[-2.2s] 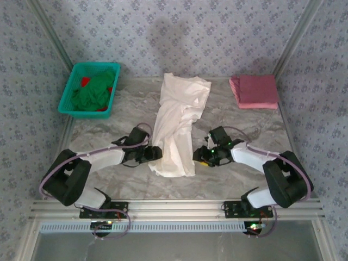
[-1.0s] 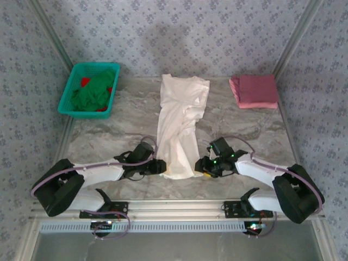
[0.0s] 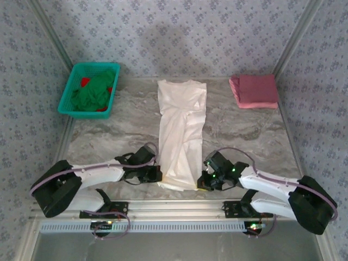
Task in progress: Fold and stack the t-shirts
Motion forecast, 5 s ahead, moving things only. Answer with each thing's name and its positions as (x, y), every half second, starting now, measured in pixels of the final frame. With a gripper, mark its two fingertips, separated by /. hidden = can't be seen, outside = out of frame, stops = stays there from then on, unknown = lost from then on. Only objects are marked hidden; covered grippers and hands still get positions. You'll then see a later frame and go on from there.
white t-shirt: (181, 134) (181, 122) (181, 115) stops
robot's left gripper: (161, 179)/(161, 179) (163, 148)/(163, 148) (167, 123)/(167, 123) (149, 104)/(157, 102) (176, 126)/(179, 127) (168, 98)/(170, 98) (165, 110)/(168, 110) (169, 122)/(172, 122) (166, 116)/(170, 116) (149, 116)/(157, 116) (159, 134)/(166, 135)
robot's right gripper: (198, 187)/(198, 187) (195, 148)/(195, 148) (196, 121)/(197, 121) (196, 104)/(201, 107) (189, 132)/(190, 132) (189, 130)/(189, 130) (189, 120)/(189, 120) (187, 105)/(187, 105) (185, 124)/(185, 124) (190, 137)/(191, 137) (191, 138)/(191, 138)

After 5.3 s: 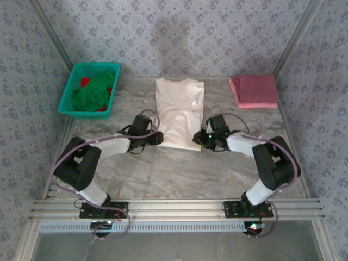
white t-shirt: (180, 114) (180, 114) (180, 113) (178, 119) (177, 121) (177, 118) (177, 113) (176, 112) (178, 116) (179, 120) (179, 120)
robot's left gripper: (153, 137)/(161, 137) (155, 141)/(163, 140) (162, 139)/(167, 138) (160, 142)/(160, 142) (160, 159)/(160, 159) (157, 124)/(157, 124) (144, 97)/(152, 94) (166, 111)/(173, 110) (166, 123)/(172, 122) (160, 114)/(167, 113) (160, 121)/(167, 121)
robot's right gripper: (194, 140)/(197, 142) (195, 143)/(202, 147) (190, 141)/(193, 143) (195, 142)/(195, 142) (202, 155)/(202, 155) (198, 115)/(199, 116) (187, 81)/(190, 84) (185, 101)/(185, 101) (186, 119)/(186, 119) (195, 107)/(203, 111) (194, 116)/(204, 122)

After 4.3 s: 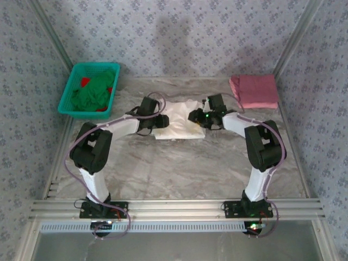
white t-shirt: (179, 120) (179, 120) (179, 120) (180, 117) (187, 111) (219, 94) (240, 84) (248, 74) (252, 79) (256, 83) (256, 84)
robot's left gripper: (160, 122)/(166, 122) (160, 121)/(167, 121) (161, 121)/(168, 121) (161, 120)/(170, 119) (150, 101)/(165, 101) (146, 114)/(161, 114) (148, 116)/(163, 117) (149, 120)/(164, 121) (142, 117)/(158, 118) (111, 119)/(131, 117) (85, 132)/(104, 125)
robot's right gripper: (189, 119)/(194, 121) (196, 115)/(205, 120) (186, 116)/(193, 120) (187, 116)/(188, 116) (198, 108)/(199, 108) (226, 85)/(227, 85) (244, 78)/(246, 78) (256, 68)/(257, 68) (264, 75)/(268, 75) (265, 73)/(285, 78) (235, 121)/(254, 124)

